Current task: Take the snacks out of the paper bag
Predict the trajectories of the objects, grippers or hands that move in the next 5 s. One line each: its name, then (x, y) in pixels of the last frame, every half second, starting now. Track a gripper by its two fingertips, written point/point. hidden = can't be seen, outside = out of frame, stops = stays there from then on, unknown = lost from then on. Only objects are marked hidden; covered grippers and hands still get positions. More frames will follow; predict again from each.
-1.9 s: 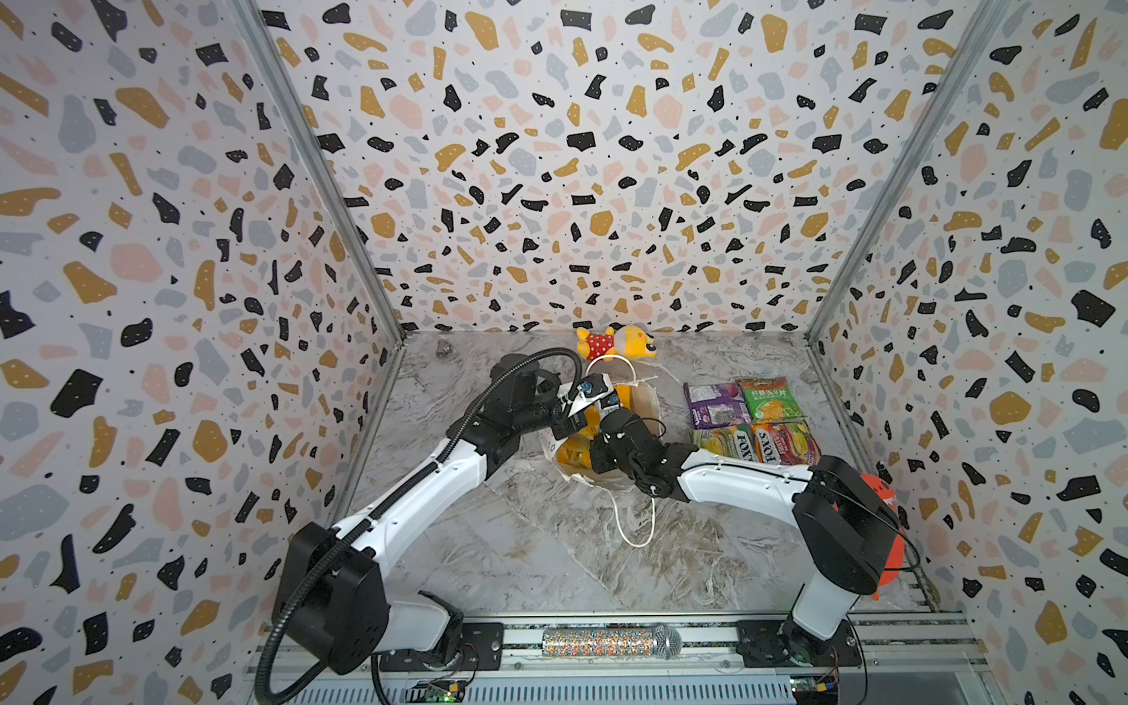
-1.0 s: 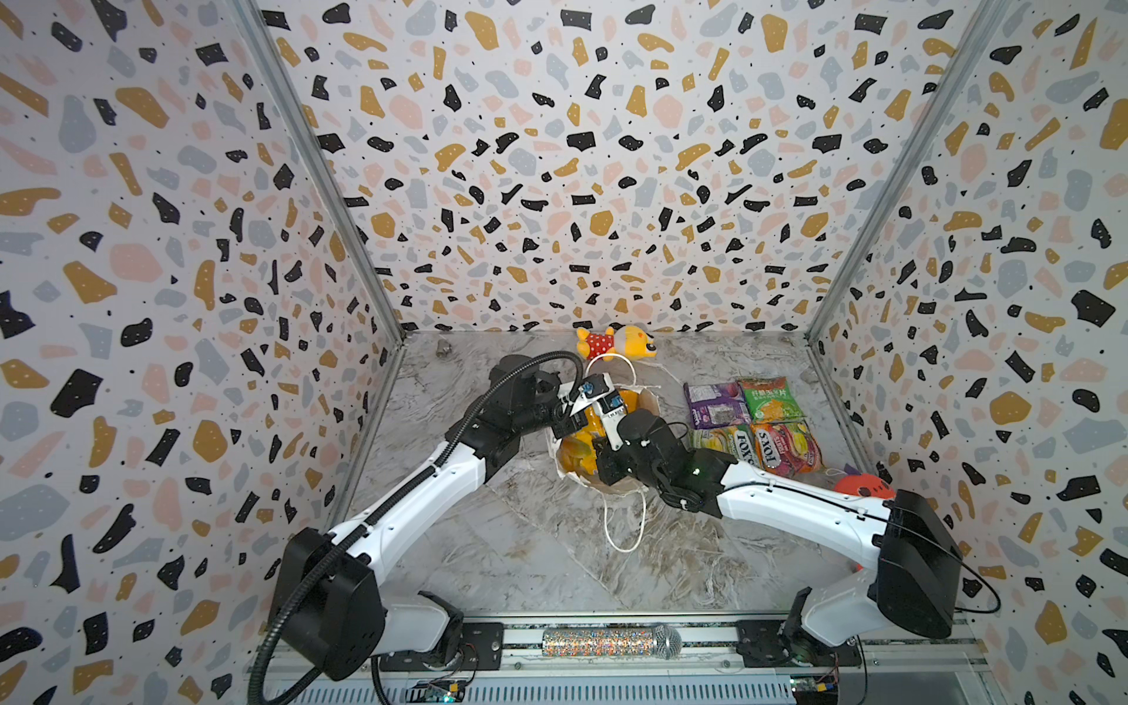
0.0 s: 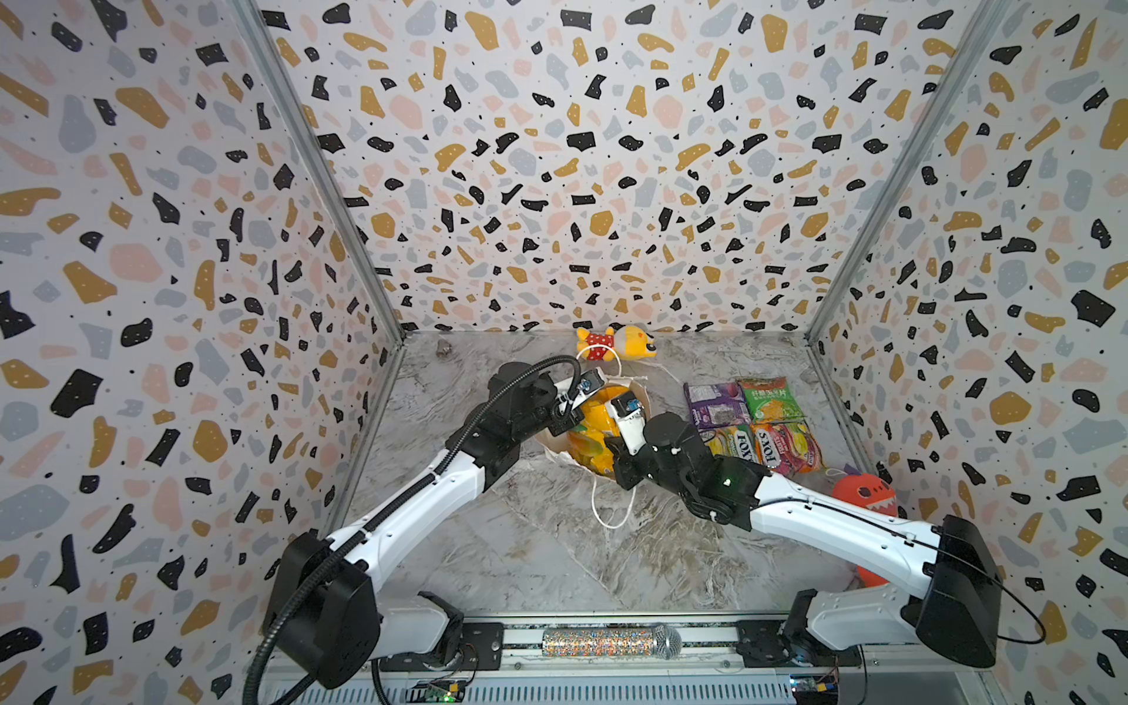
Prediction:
yellow snack pouch: (592, 435) (569, 435) (583, 427) (597, 424) (619, 427) (664, 416) (694, 391) (674, 385) (648, 388) stops
yellow snack pouch: (601, 409) (576, 409) (579, 413) stops
right gripper: (608, 446)/(612, 441) (580, 435)/(583, 430) (594, 428)/(597, 422) (609, 429)/(613, 424) (632, 436)/(636, 430) (675, 427)/(679, 422) (703, 402)/(706, 397) (680, 389)/(682, 384) (653, 389)/(655, 384) (658, 391)/(660, 385) (668, 392)/(670, 386)

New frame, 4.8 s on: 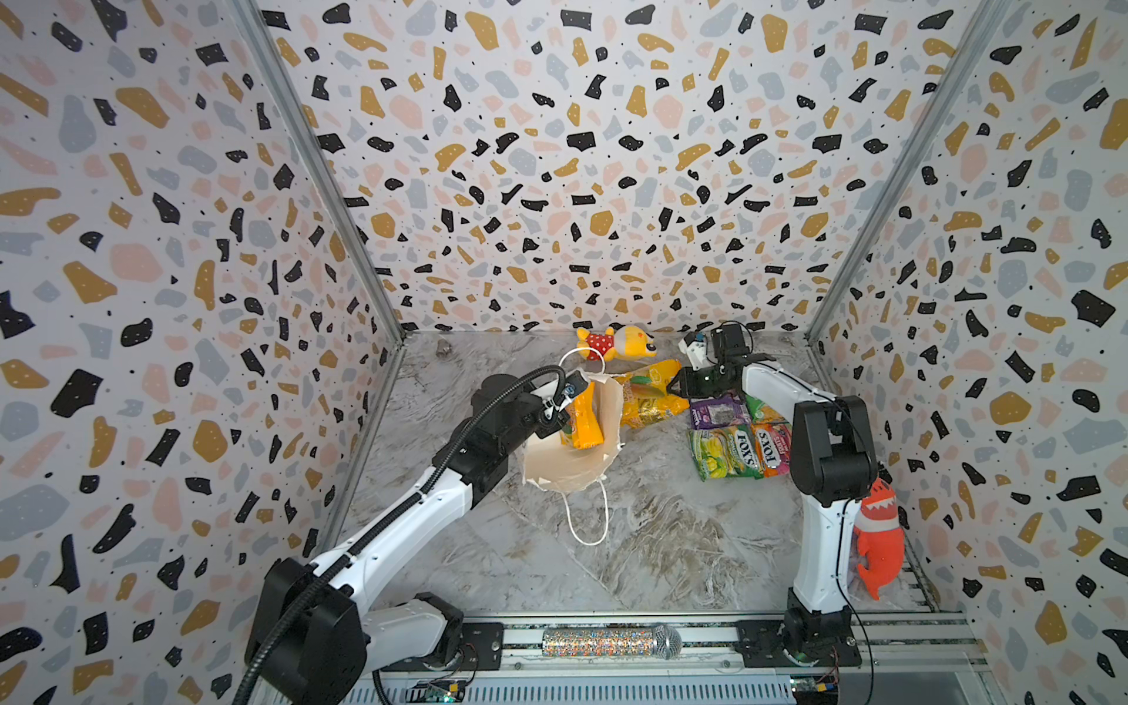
right gripper: (666, 390)/(668, 384) (671, 396)/(672, 389) (671, 395)/(672, 384) (668, 368)/(665, 356) (643, 390)/(641, 379) (643, 398)/(641, 388) (635, 383)/(631, 371) (631, 382)/(628, 369) (631, 390)/(628, 376) (629, 395)/(625, 380) (625, 399)/(620, 382)

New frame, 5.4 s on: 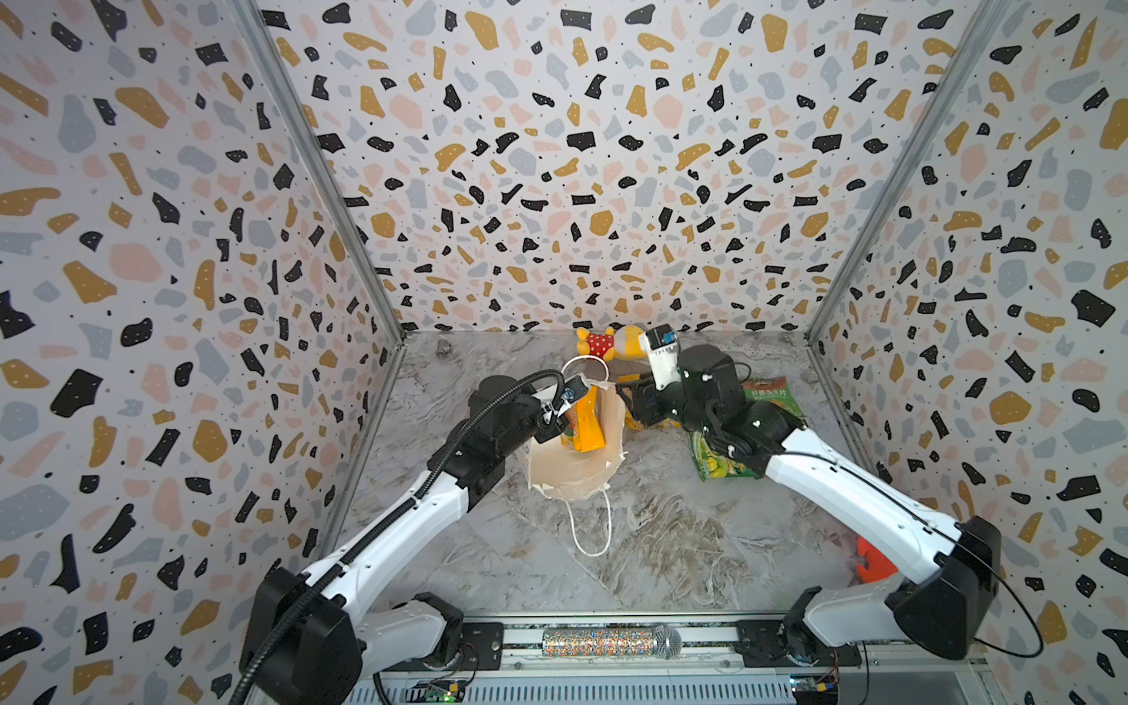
right gripper: (622, 402)/(617, 384) (583, 456)/(583, 440) (579, 449)/(579, 433) (573, 445)/(576, 428) (566, 440)/(572, 423) (564, 439)/(571, 422) (563, 440)/(570, 423) (561, 439)/(568, 423) (555, 430)/(562, 416) stops

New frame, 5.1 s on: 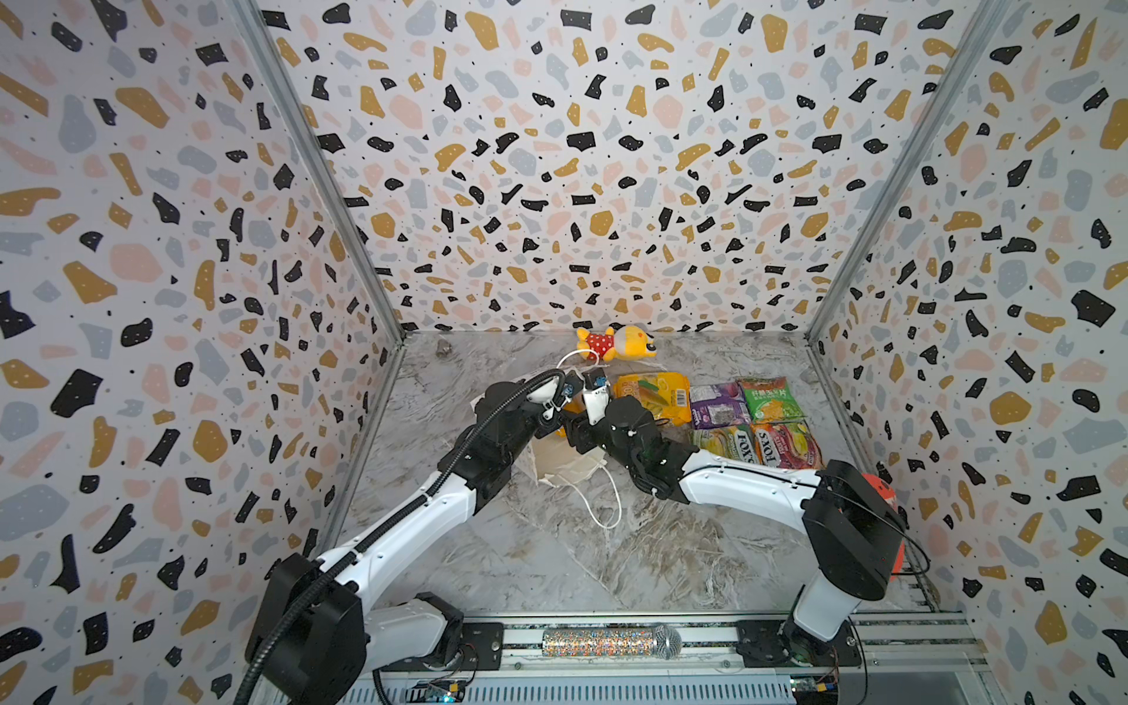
white paper bag: (552, 428) (552, 428) (552, 427) (552, 425) (555, 424) (558, 424) (561, 423) (562, 419) (566, 412) (571, 398) (565, 382)
yellow snack pouch: (567, 421) hidden hidden hidden hidden hidden (574, 435) (593, 433) (629, 418) (688, 395) (704, 390)
left gripper: (561, 411)/(555, 418) (561, 414)/(555, 421) (559, 416)/(554, 423) (560, 416)/(555, 423) (563, 415)/(558, 422) (565, 415)/(560, 422) (567, 414)/(562, 421) (567, 409)/(562, 416) (567, 398)/(562, 405) (558, 381)/(555, 388) (538, 364)/(536, 371)
right gripper: (561, 428)/(566, 416) (547, 438)/(554, 424) (543, 426)/(550, 415) (548, 423)/(552, 417) (558, 428)/(561, 423) (568, 434)/(571, 429) (579, 439)/(583, 433) (602, 436)/(606, 431) (640, 420)/(644, 415) (692, 395)/(695, 389) (702, 389)/(704, 383)

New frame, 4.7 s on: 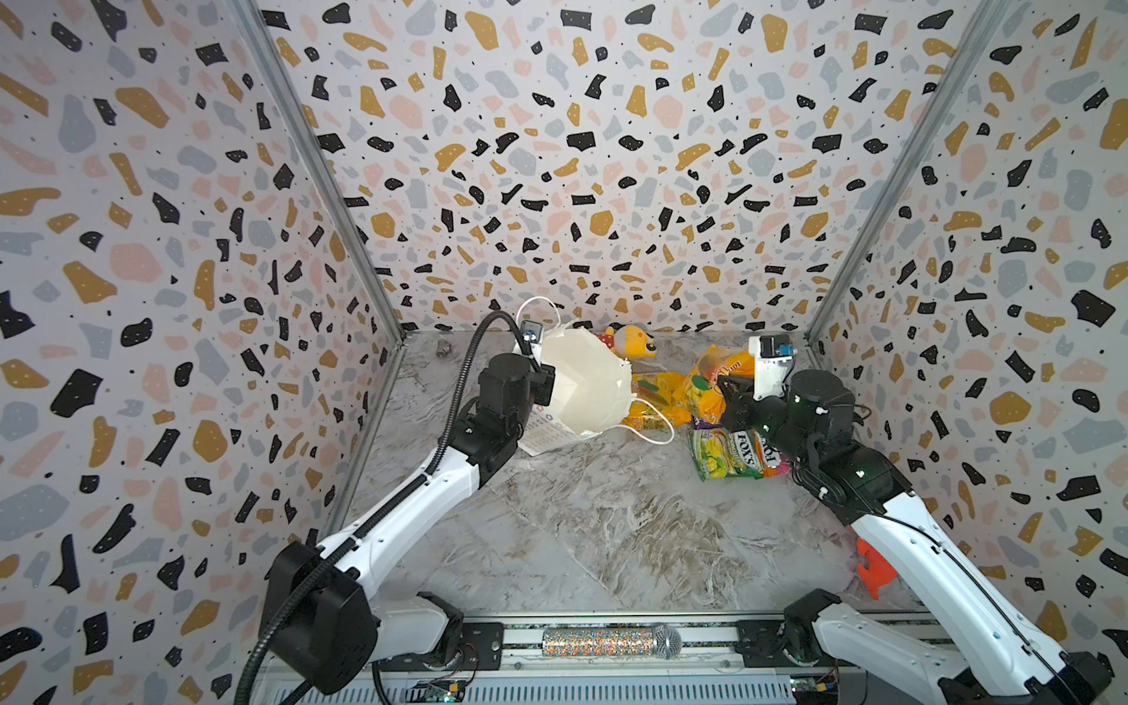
white paper bag: (573, 390) (569, 381) (571, 388) (559, 400) (553, 402) stops
yellow snack pouch: (721, 384) (681, 404) (645, 435) (638, 453) (640, 453) (644, 454) (648, 455) (651, 455) stops
left gripper: (552, 372)/(548, 379) (536, 361)/(534, 368) (532, 364)/(529, 370) (521, 376)/(517, 381) (511, 378)/(507, 384) (502, 383)/(495, 390) (497, 391)/(485, 398) (503, 373)/(484, 387) (502, 376)/(479, 392) (501, 399)/(474, 413) (489, 406)/(457, 419)
right gripper: (717, 382)/(721, 377) (683, 401)/(685, 396) (652, 430)/(654, 425) (645, 444)/(647, 439) (652, 439)/(654, 433) (662, 437)/(663, 431) (668, 441)/(668, 433) (665, 439)/(664, 427) (663, 437)/(661, 425) (667, 447)/(665, 435) (640, 448)/(639, 440)

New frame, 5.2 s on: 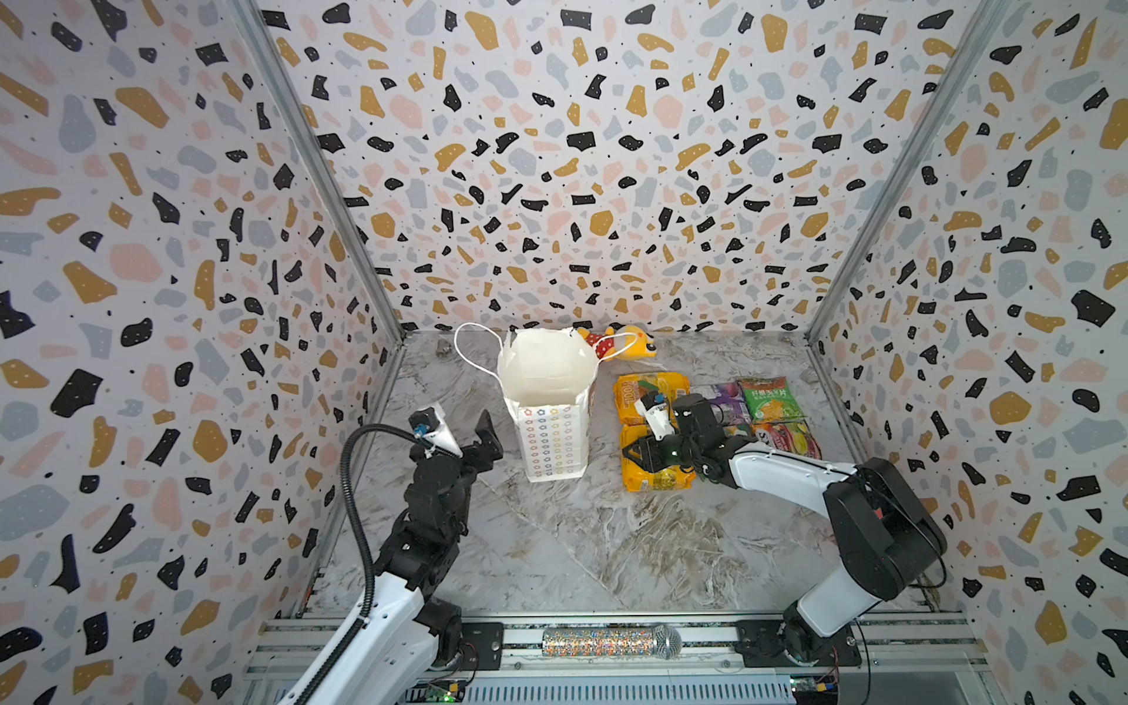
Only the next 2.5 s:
left gripper: (487, 411)/(451, 421) (478, 421)/(439, 434) (468, 432)/(431, 443) (462, 444)/(423, 453) (474, 441)/(430, 446) (474, 432)/(430, 439)
right gripper: (624, 455)/(624, 448) (626, 453)/(626, 444) (685, 438)/(703, 431) (737, 427)/(772, 425) (744, 437)/(788, 437) (740, 434)/(786, 434)

